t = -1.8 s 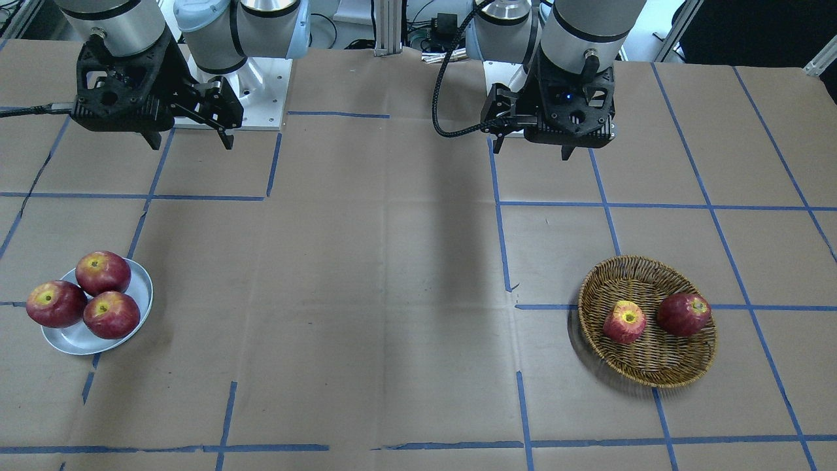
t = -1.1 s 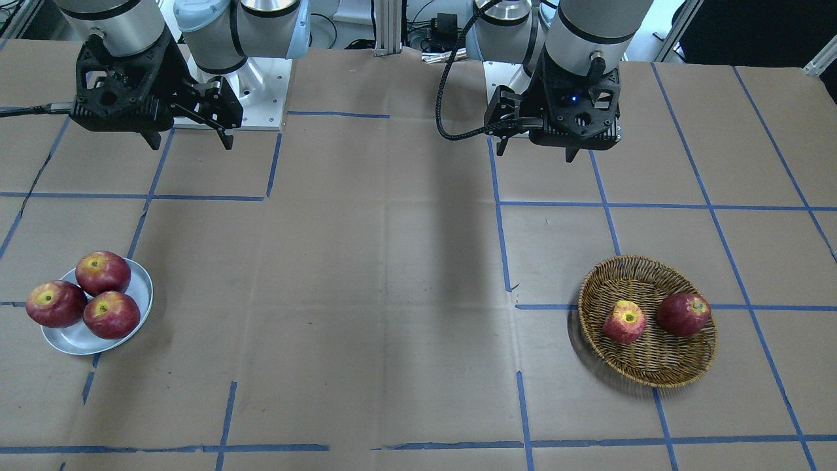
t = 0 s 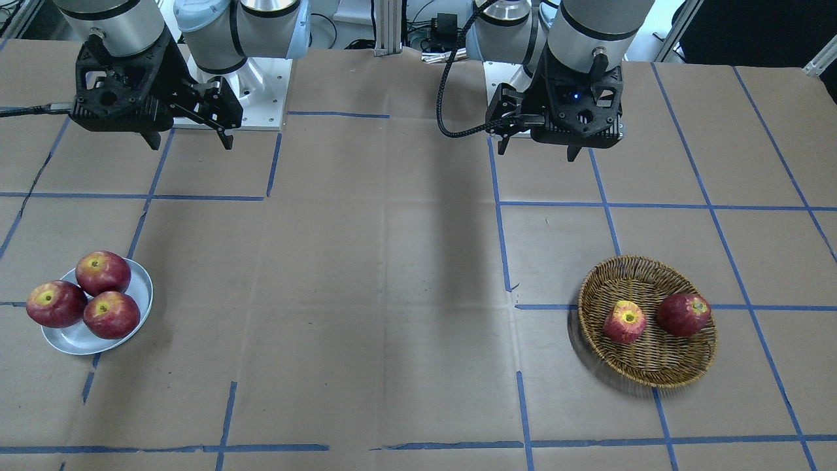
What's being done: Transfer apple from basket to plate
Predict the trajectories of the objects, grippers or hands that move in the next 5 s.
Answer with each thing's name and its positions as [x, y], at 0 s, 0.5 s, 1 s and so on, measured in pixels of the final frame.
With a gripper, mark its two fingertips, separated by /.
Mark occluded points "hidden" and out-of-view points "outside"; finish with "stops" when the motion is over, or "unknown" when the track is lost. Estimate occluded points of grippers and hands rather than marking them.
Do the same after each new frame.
red-yellow apple: [625, 322] [625, 322] [625, 322] [625, 322] [625, 322] [625, 322] [625, 322] [600, 317] [563, 311] [525, 304] [466, 298]
robot's left gripper: [568, 156]/[505, 149] [572, 161]/[507, 154] [594, 192]/[532, 181] [626, 246]/[570, 232] [655, 293]/[602, 275] [656, 314]/[607, 295] [651, 324]/[604, 306] [644, 332]/[601, 315] [638, 335]/[612, 325] [584, 321]/[555, 313] [455, 292]/[428, 288]

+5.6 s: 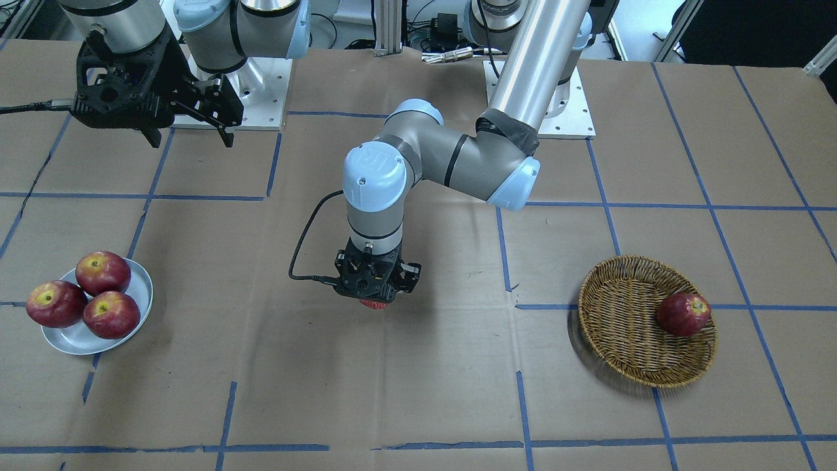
red-yellow apple: [375, 290] [377, 297] [378, 304] stops
robot's left gripper: [390, 297]/[365, 292] [388, 304]/[363, 299] [399, 310]/[374, 305] [397, 313]/[373, 308] [396, 315]/[369, 310] [404, 303]/[355, 293] [462, 261]/[408, 251] [584, 175]/[523, 168] [621, 141]/[557, 137] stops
robot's right gripper: [228, 144]/[162, 145] [228, 144]/[162, 145] [228, 145]/[162, 145] [228, 145]/[162, 145] [228, 144]/[162, 145] [228, 145]/[162, 145] [229, 144]/[163, 145] [238, 160]/[172, 160] [328, 210]/[267, 207] [399, 260]/[345, 256] [403, 303]/[354, 299]

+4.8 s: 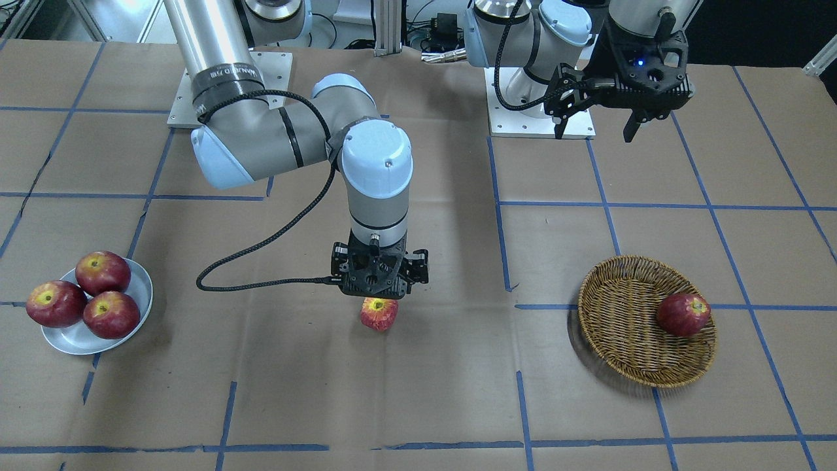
red-yellow apple: [379, 309] hidden hidden hidden [303, 298] [206, 289] [142, 284] [77, 279] [57, 280] [68, 285] [69, 285]
robot's right gripper: [406, 287]/[356, 283] [400, 316]/[352, 313] [400, 316]/[357, 314] [388, 315]/[362, 314] [311, 301]/[280, 297] [162, 287]/[127, 285] [86, 279]/[52, 280] [84, 293]/[53, 296] [90, 290]/[60, 294] [94, 288]/[50, 293] [79, 285]/[19, 290]

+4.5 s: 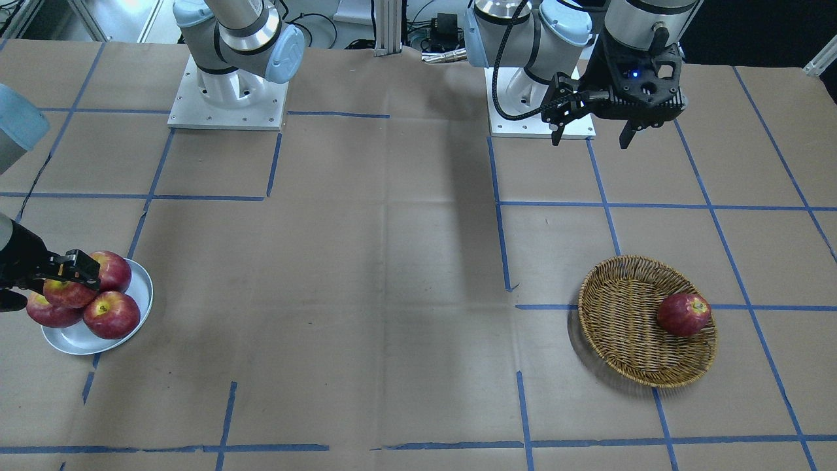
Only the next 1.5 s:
robot's right gripper: [94, 288]/[47, 293] [78, 283]/[18, 289] [129, 221]/[64, 226] [214, 176]/[147, 178]

